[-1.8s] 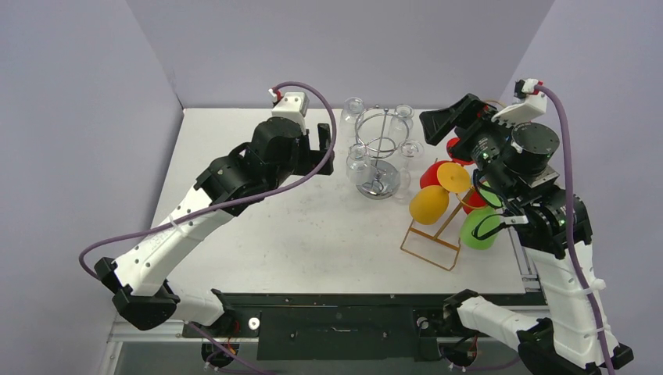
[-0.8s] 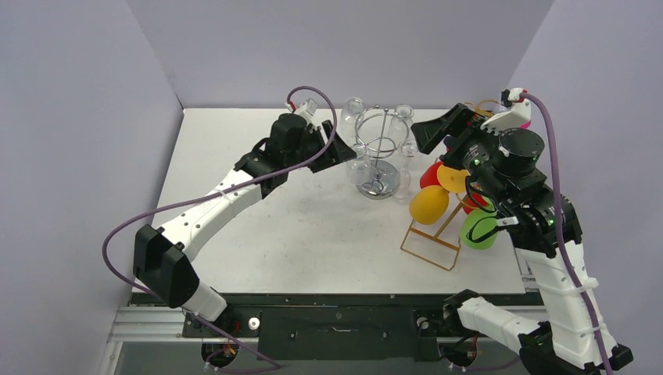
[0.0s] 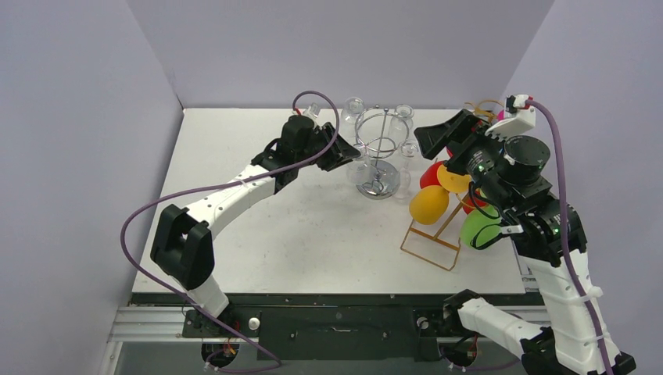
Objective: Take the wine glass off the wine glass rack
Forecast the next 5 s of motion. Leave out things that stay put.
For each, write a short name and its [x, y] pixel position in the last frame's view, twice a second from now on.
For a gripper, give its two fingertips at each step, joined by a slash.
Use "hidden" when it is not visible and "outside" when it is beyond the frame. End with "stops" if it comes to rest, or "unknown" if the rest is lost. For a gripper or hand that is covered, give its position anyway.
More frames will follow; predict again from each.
clear wine glass: [358, 166] [358, 163] [356, 160] [353, 159] [352, 159] [350, 160] [347, 161] [347, 157] [347, 154] [345, 152] [344, 143]
robot's left gripper: [352, 157]/[358, 154] [355, 157]/[356, 156] [355, 156]/[356, 156] [354, 156]/[354, 156] [351, 157]/[351, 157] [349, 160]/[349, 160] [340, 161]/[340, 161] [341, 156]/[341, 156] [343, 151]/[343, 151] [341, 145]/[341, 145] [340, 139]/[344, 130]
robot's right gripper: [418, 129]/[444, 142] [417, 131]/[443, 144] [416, 132]/[441, 145] [416, 132]/[441, 145] [414, 132]/[440, 145] [399, 137]/[425, 146] [373, 144]/[397, 151] [355, 146]/[369, 150] [348, 145]/[353, 148] [348, 140]/[349, 140] [352, 130]/[352, 130]

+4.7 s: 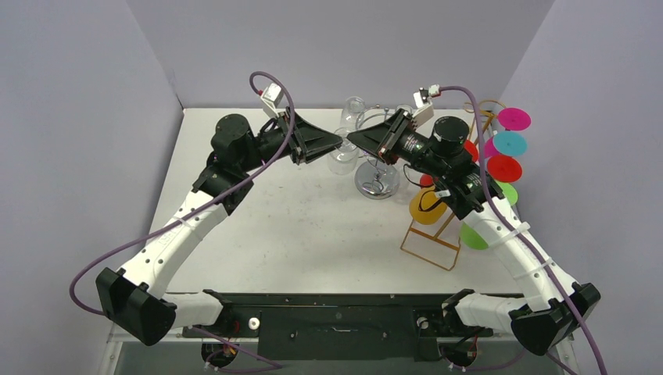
clear wine glass: [343, 151] [344, 137] [346, 123] [347, 109] [344, 101] [343, 98] [331, 107] [298, 120] [281, 130] [281, 142] [280, 152]
robot's left gripper: [341, 142]/[342, 139] [333, 136]/[340, 127] [319, 135]/[329, 130] [334, 125]/[335, 121] [338, 111]/[330, 110] [339, 105]/[338, 106] [333, 112]/[333, 112] [303, 128]/[304, 128] [301, 141]/[302, 141] [294, 148]/[295, 148] [287, 155]/[288, 155]
robot's right gripper: [348, 138]/[348, 138] [357, 124]/[357, 124] [364, 105]/[364, 105] [369, 90]/[368, 90] [370, 79]/[370, 79] [378, 79]/[378, 79] [378, 89]/[373, 105] [397, 99]/[409, 115] [407, 116]/[429, 128] [403, 124]/[427, 135] [409, 128]/[432, 138]

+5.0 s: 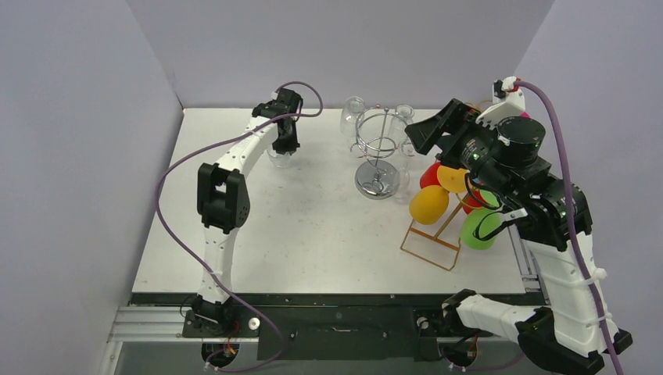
robot's left gripper: [287, 154]/[288, 154] [284, 155]/[290, 155] [277, 139]/[290, 137] [273, 134]/[291, 131] [299, 113]/[317, 106] [337, 110]/[350, 103] [346, 107]/[354, 102] [347, 110]/[354, 106] [351, 104]/[353, 103] stops
robot's right gripper: [408, 128]/[432, 138] [408, 130]/[432, 140] [406, 131]/[430, 141] [403, 135]/[427, 146] [401, 137]/[425, 147] [409, 142]/[433, 152] [412, 143]/[436, 153] stops

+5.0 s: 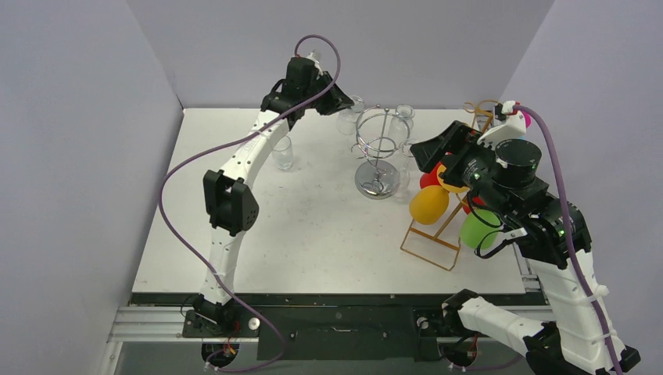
robot's left gripper: [350, 104]/[351, 103] [349, 104]/[350, 103] [349, 105]/[350, 105] [347, 109]/[347, 108] [346, 109]/[347, 109] [345, 113]/[346, 112] [346, 115]/[350, 113] [345, 117]/[348, 115] [346, 116]/[346, 115] [347, 114]/[347, 114] [345, 110]/[345, 110]

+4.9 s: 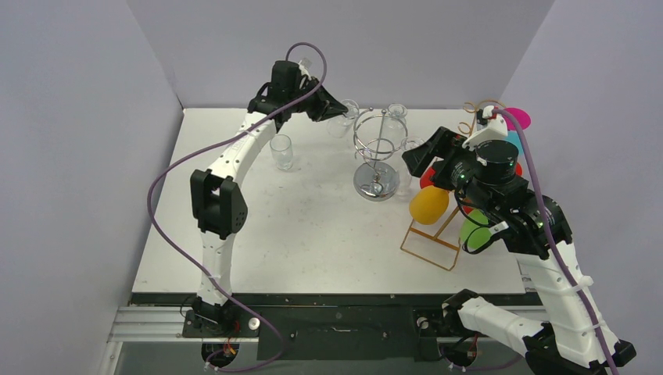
clear wine glass: [342, 119] [339, 115] [335, 111] [322, 99] [319, 111] [325, 122] [331, 132] [331, 136] [333, 136] [346, 118] [345, 106]
robot's left gripper: [346, 110]/[346, 110] [343, 106]/[343, 106] [338, 101]/[338, 101] [327, 91]/[327, 91] [320, 103]/[320, 103] [320, 122]/[320, 122] [324, 131]/[324, 131] [327, 133]/[327, 133] [326, 133]/[330, 128] [317, 126]/[325, 120] [319, 113]/[321, 111]
robot's right gripper: [406, 154]/[429, 163] [406, 153]/[430, 163] [406, 153]/[430, 163] [401, 151]/[425, 161] [378, 134]/[400, 143] [350, 125]/[363, 131] [335, 128]/[341, 131] [333, 130]/[333, 130] [337, 129]/[337, 129] [356, 106]/[356, 106] [366, 93]/[366, 93]

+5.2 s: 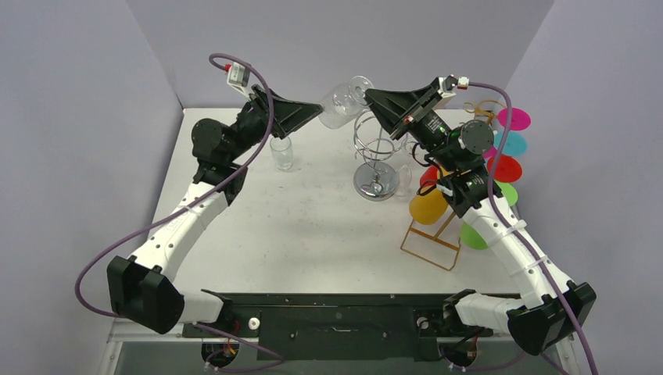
clear wine glass: [345, 103] [343, 100] [341, 98] [341, 103] [321, 110] [286, 128] [251, 151] stops
robot's left gripper: [322, 107]/[320, 106] [326, 106]/[319, 106] [327, 106]/[325, 106] [330, 105]/[330, 105] [326, 110]/[326, 110] [282, 127]/[283, 127] [260, 149]/[261, 149] [261, 147]/[262, 146] [260, 153]/[261, 153] [251, 150]/[260, 147] [243, 138]/[260, 133]
robot's right gripper: [366, 93]/[366, 93] [367, 90]/[367, 91] [373, 86]/[372, 86] [379, 85]/[375, 89] [389, 90]/[391, 108] [398, 105]/[411, 119] [405, 114]/[424, 124] [408, 119]/[428, 129] [411, 121]/[432, 131] [411, 121]/[432, 131] [412, 125]/[434, 136]

